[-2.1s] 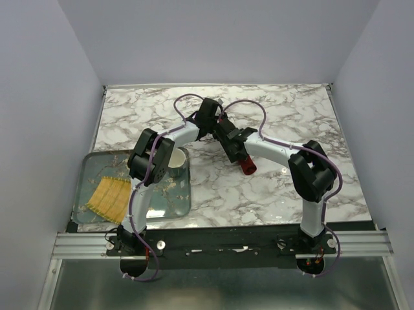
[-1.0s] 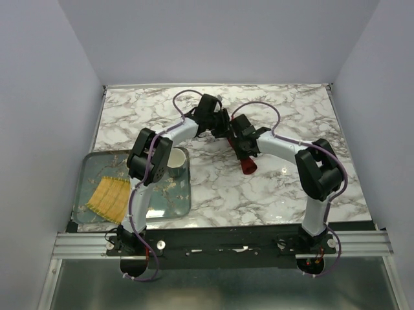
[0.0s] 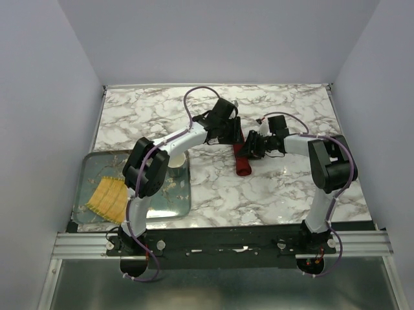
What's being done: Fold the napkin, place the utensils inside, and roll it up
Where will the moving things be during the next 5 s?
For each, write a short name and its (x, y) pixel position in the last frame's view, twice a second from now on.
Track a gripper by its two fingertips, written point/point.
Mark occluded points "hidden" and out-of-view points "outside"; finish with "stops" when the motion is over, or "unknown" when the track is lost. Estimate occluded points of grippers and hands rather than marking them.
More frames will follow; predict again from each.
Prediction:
robot's left gripper: (234, 142)/(242, 142) (229, 142)/(236, 142) (228, 147)/(234, 147) (221, 134)/(228, 133) (209, 133)/(217, 130) (203, 132)/(211, 129) (203, 133)/(210, 130) (198, 131)/(206, 127) (196, 130)/(203, 126) (196, 130)/(203, 126) (214, 142)/(221, 140)
robot's right gripper: (237, 155)/(241, 157) (238, 155)/(243, 158) (243, 154)/(252, 157) (242, 153)/(255, 151) (236, 157)/(254, 150) (240, 158)/(253, 152) (239, 155)/(257, 147) (238, 155)/(256, 148) (236, 154)/(254, 148) (240, 154)/(248, 151) (240, 154)/(244, 154)

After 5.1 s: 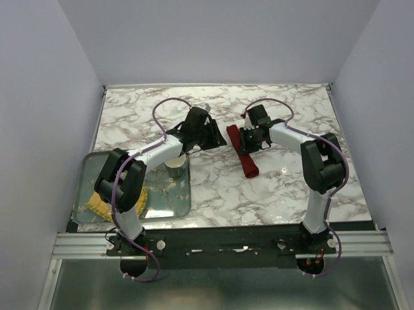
robot's left gripper: (219, 145)/(225, 143) (226, 150)/(232, 148) (225, 154)/(234, 151) (226, 154)/(235, 149) (224, 152)/(232, 147) (225, 147)/(234, 140) (228, 151)/(238, 144) (229, 148)/(236, 143) (230, 149)/(235, 146) (229, 149)/(236, 146) (226, 154)/(238, 148)
robot's right gripper: (239, 154)/(242, 154) (235, 156)/(238, 157) (233, 157)/(236, 158) (233, 156)/(235, 158) (232, 156)/(235, 158) (232, 156)/(235, 158) (232, 156)/(235, 158) (231, 155)/(235, 158) (235, 157)/(246, 159) (236, 168)/(250, 167) (237, 168)/(248, 168)

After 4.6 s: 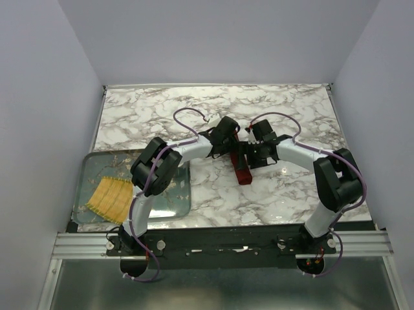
rolled dark red napkin: (239, 158) (239, 158) (236, 158) (234, 158) (235, 159) (232, 157) (220, 139) (216, 127) (215, 122) stops
robot's left gripper: (229, 149)/(238, 145) (226, 155)/(237, 149) (228, 156)/(240, 150) (229, 155)/(237, 152) (233, 153)/(237, 153) (226, 149)/(229, 150) (222, 136)/(223, 138) (220, 119)/(223, 123) (221, 117)/(227, 125) (219, 115)/(226, 124) (217, 113)/(226, 124)
robot's right gripper: (237, 168)/(250, 167) (236, 169)/(246, 169) (233, 168)/(239, 170) (228, 166)/(233, 171) (242, 165)/(252, 170) (270, 155)/(282, 160) (273, 154)/(285, 160) stops

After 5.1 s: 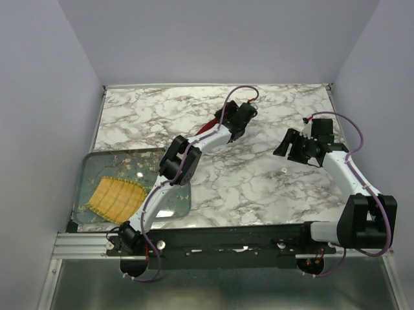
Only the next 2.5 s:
robot's left gripper: (216, 113)/(226, 123) (211, 102)/(222, 112) (206, 103)/(218, 112) (217, 91)/(233, 100) (216, 110)/(232, 119) (207, 93)/(228, 100)
robot's right gripper: (275, 152)/(288, 157) (275, 152)/(287, 157) (274, 153)/(287, 158) (274, 152)/(286, 157) (273, 152)/(286, 156) (277, 137)/(298, 136)

